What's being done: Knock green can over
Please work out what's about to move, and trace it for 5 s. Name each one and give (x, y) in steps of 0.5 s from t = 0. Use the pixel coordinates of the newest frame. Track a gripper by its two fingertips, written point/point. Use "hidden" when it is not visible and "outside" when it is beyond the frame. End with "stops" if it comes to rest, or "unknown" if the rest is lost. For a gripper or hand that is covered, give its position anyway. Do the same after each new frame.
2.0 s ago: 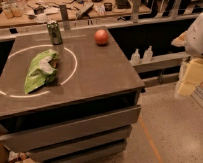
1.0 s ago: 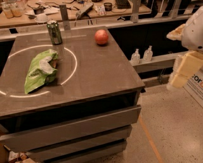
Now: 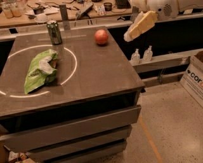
robot gripper: (126, 39)/(130, 1) (120, 41)/(126, 4) (104, 47)/(115, 15) (89, 46)/(103, 18) (74, 45)/(92, 22) (67, 43)/(84, 20) (64, 41)/(81, 18) (56, 42)/(76, 21) (49, 43)/(70, 23) (46, 42)/(68, 24) (42, 42)/(66, 24)

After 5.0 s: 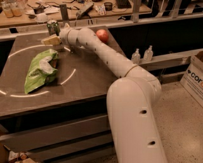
green soda can: (55, 32) (54, 29) (54, 26) (55, 23) (58, 21) (64, 22) (71, 23) (73, 34) (73, 41) (73, 46) (74, 50)
robot gripper: (42, 42)/(66, 24) (44, 36)/(62, 22) (45, 31)/(58, 20) (48, 28)/(56, 19) (55, 29)/(59, 18) (62, 31)/(63, 19) (70, 33)/(68, 22) (73, 43)/(70, 31) (74, 49)/(70, 38) (74, 54)/(70, 42) (76, 58)/(71, 43)

